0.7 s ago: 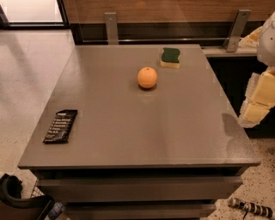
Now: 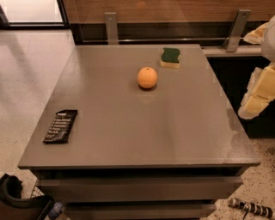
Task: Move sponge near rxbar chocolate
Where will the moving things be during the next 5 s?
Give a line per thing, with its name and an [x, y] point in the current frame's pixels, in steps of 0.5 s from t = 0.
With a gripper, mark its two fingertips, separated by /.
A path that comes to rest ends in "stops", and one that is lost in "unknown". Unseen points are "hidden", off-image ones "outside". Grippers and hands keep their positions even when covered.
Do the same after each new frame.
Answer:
robot gripper with yellow fingers: [242, 115]/[245, 39] [240, 89]/[265, 29] [231, 70]/[268, 21] [218, 67]/[252, 25] [195, 68]/[223, 34] [182, 68]/[208, 39] [171, 67]/[197, 41] [164, 67]/[190, 43] [162, 66]/[184, 47] [161, 64]/[175, 50] [161, 63]/[170, 51]

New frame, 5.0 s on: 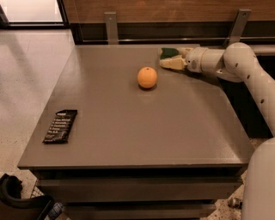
green and yellow sponge: [169, 57] [168, 57] [170, 52] [175, 43] [182, 36] [186, 32] [179, 40] [162, 67] [143, 89] [125, 105] [115, 108]
robot gripper with yellow fingers: [161, 63]/[170, 51] [160, 63]/[169, 51] [162, 58]/[171, 45] [167, 50]/[175, 37] [173, 45]/[182, 29] [177, 43]/[186, 25] [169, 53]/[177, 32] [153, 81]/[160, 56] [137, 103]/[140, 77] [122, 120]/[122, 94] [110, 124]/[113, 97]

